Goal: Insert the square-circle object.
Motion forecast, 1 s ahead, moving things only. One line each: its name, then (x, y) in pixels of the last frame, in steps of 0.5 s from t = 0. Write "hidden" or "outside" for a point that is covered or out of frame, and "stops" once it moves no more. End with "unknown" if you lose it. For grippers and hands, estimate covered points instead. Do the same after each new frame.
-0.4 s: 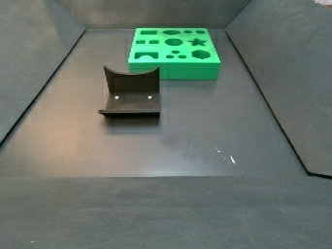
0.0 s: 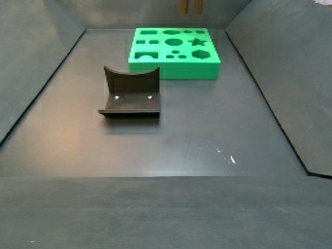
brown two-pronged square-circle peg: (191, 5) (194, 9) (196, 11)

